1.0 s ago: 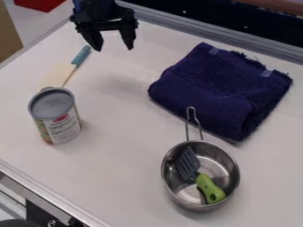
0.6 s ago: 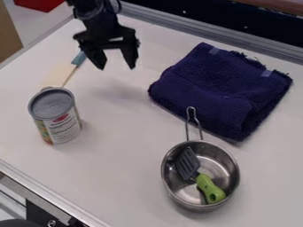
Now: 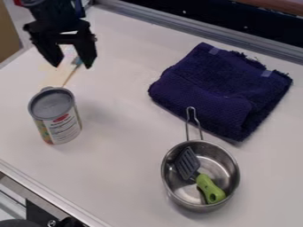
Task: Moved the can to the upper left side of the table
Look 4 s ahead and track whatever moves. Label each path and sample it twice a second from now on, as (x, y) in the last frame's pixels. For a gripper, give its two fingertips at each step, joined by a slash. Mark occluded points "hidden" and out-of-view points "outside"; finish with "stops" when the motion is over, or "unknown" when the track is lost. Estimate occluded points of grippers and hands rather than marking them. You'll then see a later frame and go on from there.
tin can: (55, 116) (55, 116) (55, 116) (55, 116) (66, 111) (97, 90) (131, 63) (151, 48) (157, 43)
black robot gripper: (56, 66)/(89, 68) (15, 97)/(45, 107) (0, 110)/(26, 123) (7, 120)/(31, 136) (28, 118)/(58, 132) (67, 100)/(98, 108) (109, 76)/(141, 79) (132, 61)/(163, 61) (139, 61)/(169, 60)

